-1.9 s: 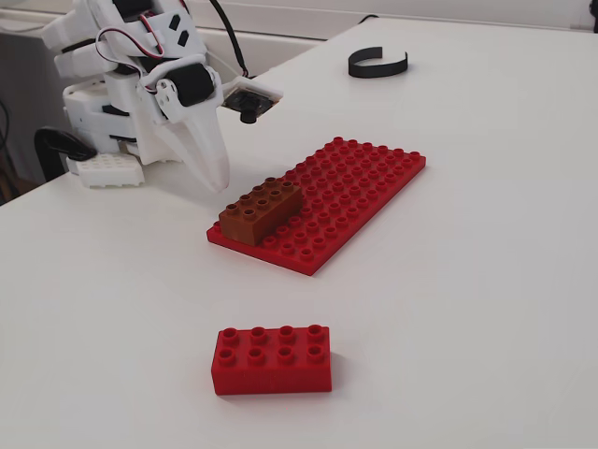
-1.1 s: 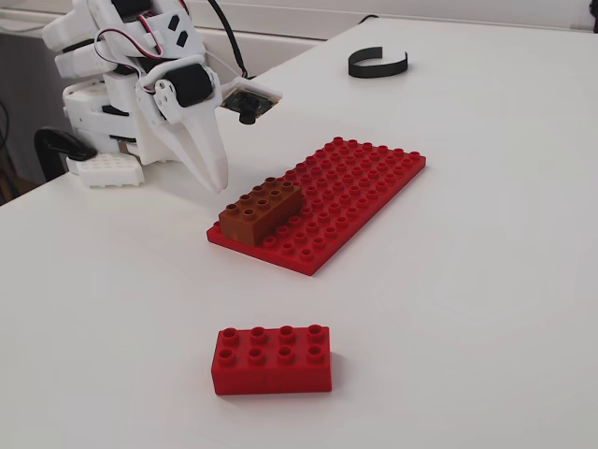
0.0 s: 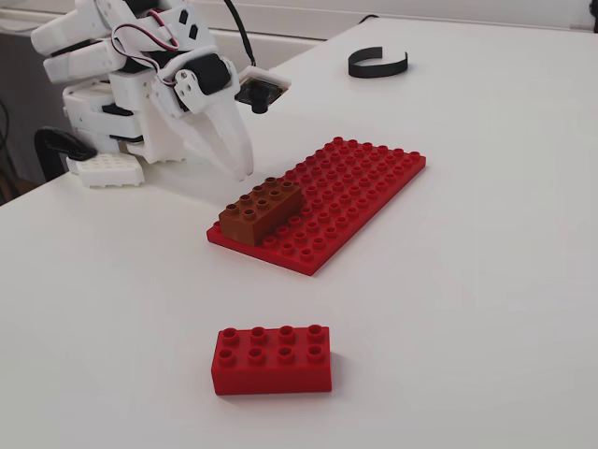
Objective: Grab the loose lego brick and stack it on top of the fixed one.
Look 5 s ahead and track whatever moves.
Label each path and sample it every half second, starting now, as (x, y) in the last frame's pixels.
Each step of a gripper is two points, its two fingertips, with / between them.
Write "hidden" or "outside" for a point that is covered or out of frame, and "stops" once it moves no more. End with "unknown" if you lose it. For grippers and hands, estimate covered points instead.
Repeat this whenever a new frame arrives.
red lego brick: (272, 361) (272, 361) (272, 361) (272, 361) (272, 361) (272, 361) (272, 361) (272, 351) (306, 241) (361, 43) (300, 66)
white robot gripper: (249, 175)/(240, 179) (253, 87)/(241, 106) (249, 138)/(231, 144) (199, 291)/(201, 268) (213, 340)/(232, 288) (236, 365)/(251, 311) (258, 389)/(270, 335) (263, 385)/(273, 334) (302, 269)/(294, 232) (379, 55)/(333, 40) (323, 77)/(271, 62)

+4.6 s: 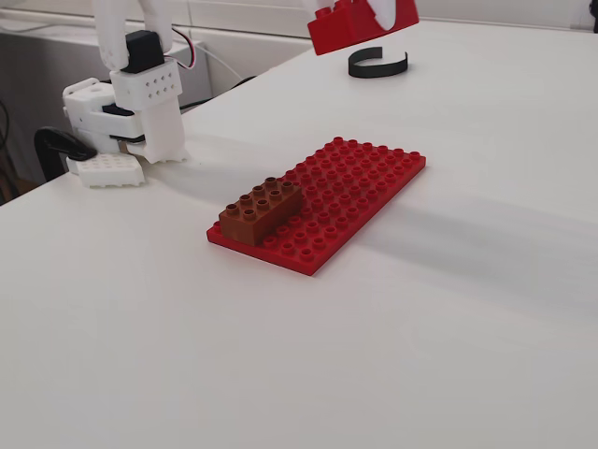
red lego brick: (363, 21) (284, 78) (243, 149) (241, 180) (250, 181) (262, 178) (262, 183) (258, 186) stops
white robot gripper: (388, 29)/(335, 18) (306, 89)/(255, 73) (263, 164)/(216, 143) (259, 196)/(215, 173) (269, 197)/(224, 174) (282, 194)/(236, 171) (283, 199)/(237, 177) (278, 204)/(232, 181) (288, 208)/(229, 183) (289, 187)/(230, 173) (304, 0)/(245, 9)

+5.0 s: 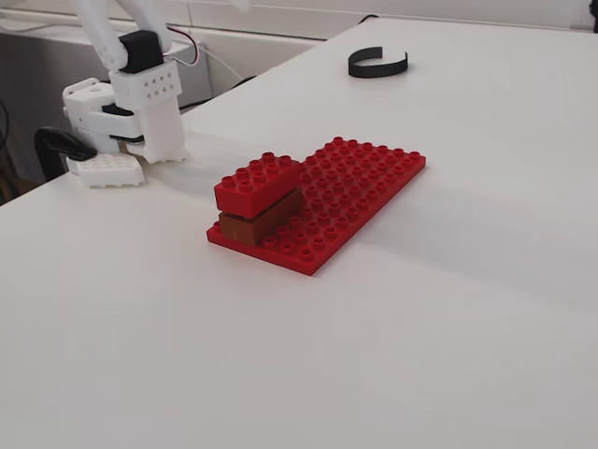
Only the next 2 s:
white robot gripper: (304, 0)/(245, 9) outside outside outside (242, 166)/(236, 167)

